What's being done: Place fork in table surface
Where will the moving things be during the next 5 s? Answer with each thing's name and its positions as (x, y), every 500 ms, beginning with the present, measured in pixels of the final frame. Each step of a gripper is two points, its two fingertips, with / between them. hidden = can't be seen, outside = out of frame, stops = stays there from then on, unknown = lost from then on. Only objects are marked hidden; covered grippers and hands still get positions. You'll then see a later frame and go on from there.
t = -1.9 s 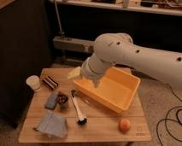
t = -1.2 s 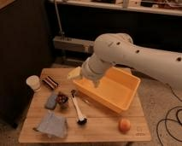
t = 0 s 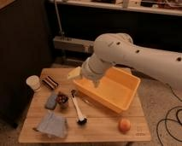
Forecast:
robot's right gripper: (69, 80)/(93, 84) (69, 80)/(93, 84) (69, 81)/(93, 85) (70, 91)/(92, 93) (71, 93)/(92, 95) (68, 97)/(88, 97) (68, 99)/(87, 97) (72, 99)/(84, 96) (74, 99)/(80, 98) (69, 101)/(85, 96) (69, 99)/(85, 93)

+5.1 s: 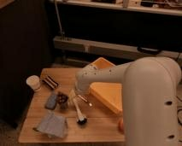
metal fork: (82, 98) (82, 98) (82, 98) (82, 98) (82, 98) (81, 98) (81, 97) (82, 95) (86, 88) (90, 89) (88, 99)
robot's right gripper: (69, 99)/(85, 93) (71, 97)/(86, 92) (74, 97)/(84, 93) (73, 97)/(83, 92) (73, 97)/(82, 92) (74, 98)/(81, 94) (77, 97)/(77, 96) (79, 93)/(80, 93) (83, 84)/(84, 84) (90, 84)/(91, 84) (86, 94)/(87, 94)

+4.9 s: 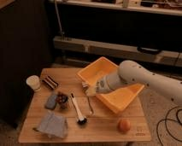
metal fork: (88, 98) (88, 103) (89, 107) (89, 112) (90, 117) (90, 120) (90, 121) stops
robot's right gripper: (86, 93)/(87, 93) (85, 97)/(86, 97) (88, 106)/(89, 105) (92, 113)/(94, 112) (89, 114)/(90, 114) (89, 116)/(90, 116) (89, 117)/(90, 117) (90, 117)/(91, 118) (88, 117)/(93, 119) (83, 116)/(97, 120) (81, 116)/(98, 120)

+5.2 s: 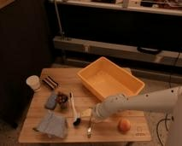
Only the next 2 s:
white dish brush with black bristles: (75, 111) (77, 110) (78, 109) (86, 112) (86, 112)
robot's right gripper: (81, 115)/(98, 119) (81, 115)/(99, 120) (85, 116)/(96, 119) (93, 116)/(94, 116) (99, 109)/(100, 109)

